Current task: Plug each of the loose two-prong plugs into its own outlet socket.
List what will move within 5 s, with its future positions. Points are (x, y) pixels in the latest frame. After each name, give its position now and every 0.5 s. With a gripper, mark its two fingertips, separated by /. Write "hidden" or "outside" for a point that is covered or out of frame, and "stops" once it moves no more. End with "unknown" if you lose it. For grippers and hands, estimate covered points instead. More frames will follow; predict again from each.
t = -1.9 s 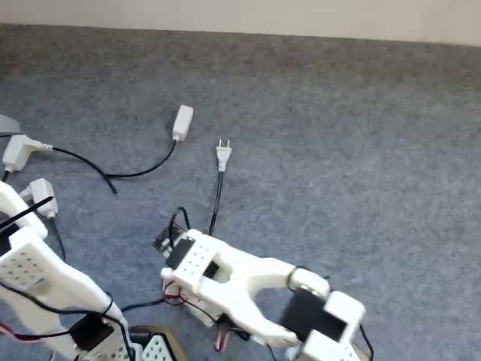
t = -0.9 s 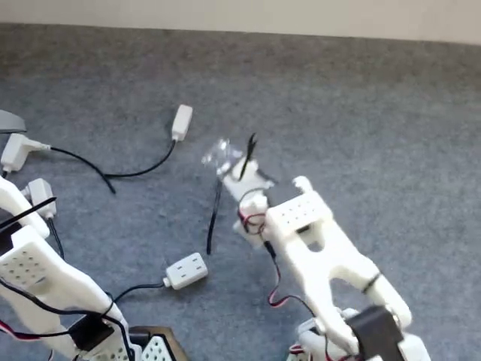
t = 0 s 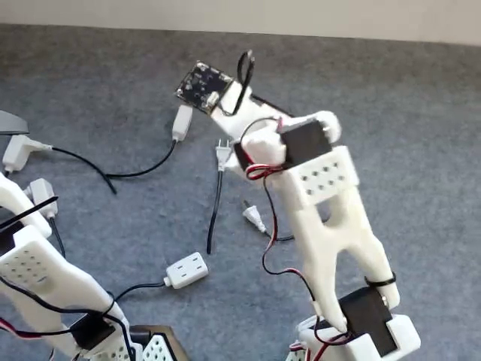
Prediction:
right gripper: (242, 180)/(266, 165) (248, 216)/(269, 201) (250, 232)/(271, 215) (252, 236)/(271, 219) (250, 231)/(269, 216) (250, 229)/(268, 215) (256, 226)/(268, 214) (257, 227)/(268, 216) (257, 228)/(268, 217) (257, 228)/(268, 217) (247, 225)/(258, 214)

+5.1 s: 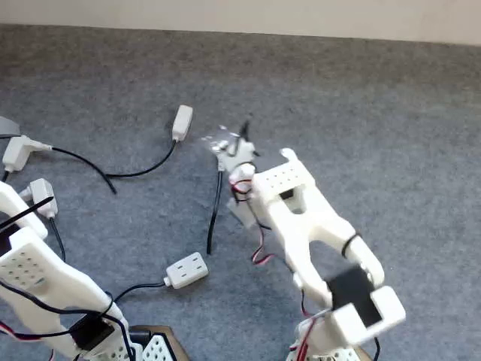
left gripper: (0, 136)/(20, 129) (60, 150)/(111, 149) (94, 179)/(146, 181) (128, 207)/(181, 214) (130, 213)/(183, 219) (84, 184)/(138, 182) (37, 156)/(92, 145) (15, 144)/(69, 130) (11, 144)/(63, 128) stops
right gripper: (245, 224)/(256, 214) (213, 202)/(222, 191) (212, 221)/(220, 210) (210, 240)/(218, 229) (208, 254)/(216, 243) (204, 260)/(213, 249) (201, 267)/(210, 256) (201, 267)/(210, 257) (203, 265)/(212, 255) (203, 267)/(212, 256) (201, 269)/(210, 259)

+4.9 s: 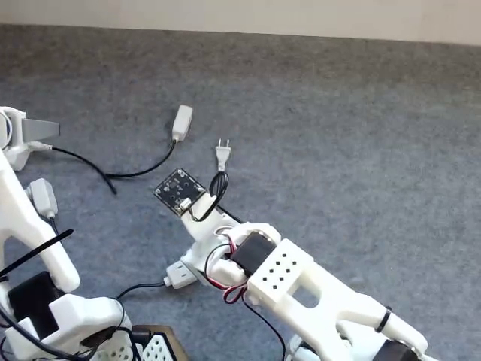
white two-prong plug with black cord: hidden hidden hidden hidden hidden hidden hidden hidden hidden (219, 290) (197, 265)
white outlet socket with black cord: (186, 271) (186, 271) (187, 271) (187, 272) (187, 272) (188, 272) (189, 273) (189, 275) (192, 279) (195, 282) (175, 255)
left gripper: (8, 146)/(60, 129) (8, 146)/(60, 129) (8, 146)/(59, 129) (8, 146)/(59, 129) (8, 146)/(60, 129) (7, 146)/(59, 130) (6, 147)/(58, 130) (33, 167)/(78, 158) (99, 217)/(128, 226) (166, 267)/(179, 295) (162, 247)/(171, 274)
right gripper: (200, 269)/(209, 259) (203, 268)/(212, 258) (205, 268)/(214, 257) (202, 270)/(211, 259) (199, 272)/(208, 261) (199, 271)/(208, 261) (201, 271)/(210, 260) (214, 269)/(225, 258) (251, 258)/(267, 247) (287, 247)/(309, 237) (293, 247)/(316, 236)

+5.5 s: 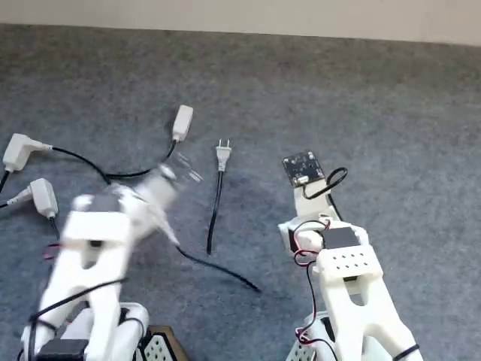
white two-prong plug with black cord: (169, 233) (62, 160) (29, 151) stops
white outlet socket with black cord: (149, 220) (38, 150) (8, 147) hidden (5, 152) stops
left gripper: (140, 211)/(149, 232) (27, 146)/(41, 159) (0, 143)/(15, 155) (0, 140)/(13, 151) (87, 128)/(111, 141) (143, 121)/(172, 134) (141, 121)/(164, 133) (141, 124)/(159, 133) (142, 129)/(159, 137) (144, 134)/(159, 141) (148, 190)/(154, 206)

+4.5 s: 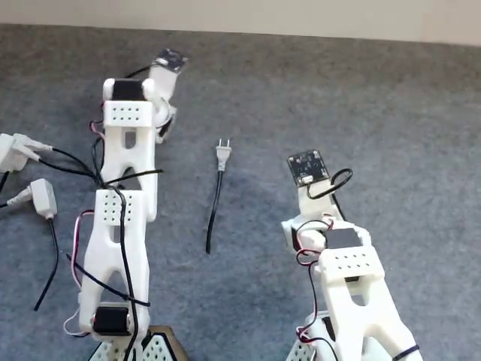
white outlet socket with black cord: hidden hidden (174, 260) (169, 271) (170, 271) (177, 260) (181, 251) (185, 243) (192, 229) (197, 216) (188, 225)
left gripper: (144, 134)/(159, 141) (148, 190)/(154, 206) (153, 247)/(150, 270) (159, 247)/(165, 267) (156, 258)/(161, 288) (154, 265)/(160, 299) (161, 246)/(165, 274) (167, 227)/(171, 248) (175, 209)/(181, 225) (177, 195)/(186, 210) (154, 201)/(160, 219)

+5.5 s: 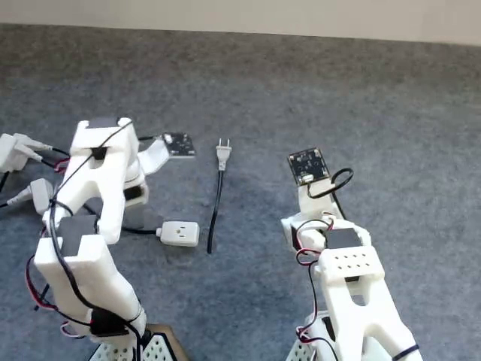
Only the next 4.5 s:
white outlet socket with black cord: (179, 233) (179, 233) (179, 233) (174, 240) (170, 243) (167, 244) (160, 230) (156, 231) (156, 250) (156, 255)
left gripper: (131, 206)/(135, 228) (137, 208)/(142, 228) (170, 224)/(170, 248) (166, 228)/(165, 252) (165, 231)/(165, 255) (165, 231)/(169, 256) (146, 219)/(152, 235) (131, 211)/(137, 227) (136, 224)/(142, 245) (144, 239)/(149, 262)

